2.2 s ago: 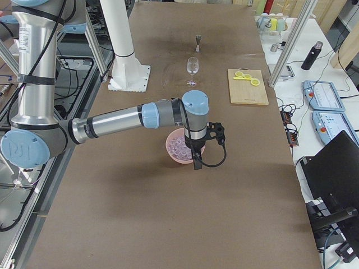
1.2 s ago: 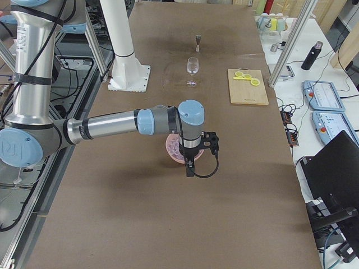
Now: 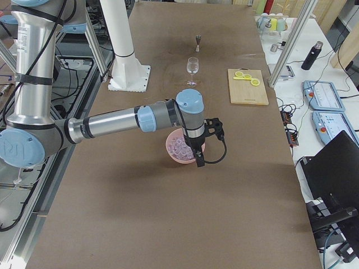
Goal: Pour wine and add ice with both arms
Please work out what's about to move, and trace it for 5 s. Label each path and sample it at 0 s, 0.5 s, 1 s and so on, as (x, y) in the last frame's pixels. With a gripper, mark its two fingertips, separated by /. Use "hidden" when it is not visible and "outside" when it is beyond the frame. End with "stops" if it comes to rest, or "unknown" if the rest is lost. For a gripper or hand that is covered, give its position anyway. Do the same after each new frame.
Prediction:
robot's left gripper: outside outside (214, 7)/(209, 10) (208, 15)/(202, 19) (204, 18)/(199, 23) (201, 21)/(196, 28) (196, 28)/(191, 34) (193, 34)/(189, 40) (194, 35)/(191, 40) (195, 41)/(192, 47) (195, 41)/(193, 47)

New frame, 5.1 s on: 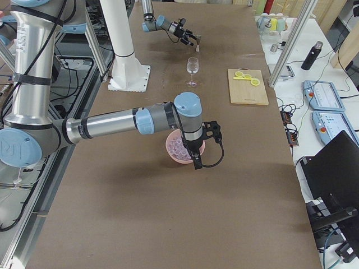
robot's left gripper: (196, 40)/(193, 46) (198, 39)/(195, 45) (199, 40)/(197, 46) (200, 42)/(198, 49) (201, 43)/(199, 49) (201, 45)/(200, 49) (201, 45)/(200, 48) (201, 45)/(200, 47) (201, 45)/(200, 47) (201, 45)/(200, 46) (198, 47)/(197, 49)

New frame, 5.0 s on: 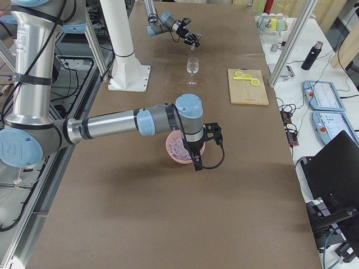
steel jigger: (196, 42) (192, 48) (193, 47) (194, 46) (194, 47) (194, 48) (194, 47) (193, 48) stops
robot's left gripper: (199, 47)/(197, 48) (195, 54)/(193, 55) (194, 56)/(191, 57) (196, 53)/(193, 54) (195, 54)/(193, 55) stops

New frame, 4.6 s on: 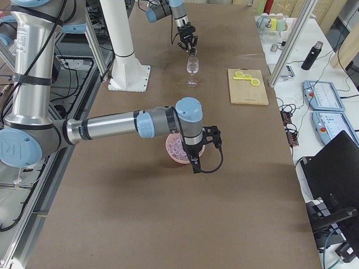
steel jigger: (192, 51) (193, 50) (193, 50) (193, 49) (193, 49) (192, 49) (192, 48) (192, 47) (191, 47) (191, 46) (193, 43)

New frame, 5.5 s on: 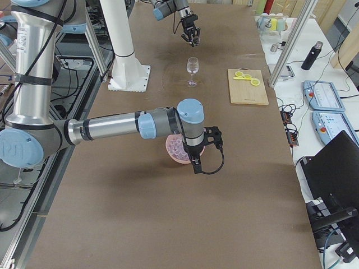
steel jigger: (195, 41) (197, 37) (202, 35) (207, 35) (207, 37) (207, 36) (207, 35) (207, 35) (206, 35) (205, 36) (203, 38)
robot's left gripper: (196, 47)/(193, 48) (197, 44)/(195, 45) (204, 41)/(202, 42) (210, 40)/(208, 41) (210, 42)/(209, 43) (208, 43)/(207, 44) (212, 35)/(211, 36) (210, 37)/(210, 39) (209, 39)/(208, 40) (206, 41)/(206, 42) (206, 42)/(205, 43)

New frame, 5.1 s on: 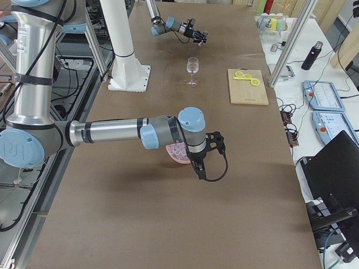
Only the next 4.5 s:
robot's left gripper: (206, 42)/(205, 44) (205, 42)/(205, 45) (205, 42)/(204, 45) (205, 41)/(203, 45) (204, 40)/(202, 46) (202, 37)/(200, 42) (202, 32)/(198, 38) (203, 30)/(199, 35) (207, 22)/(202, 26) (208, 11)/(203, 15)

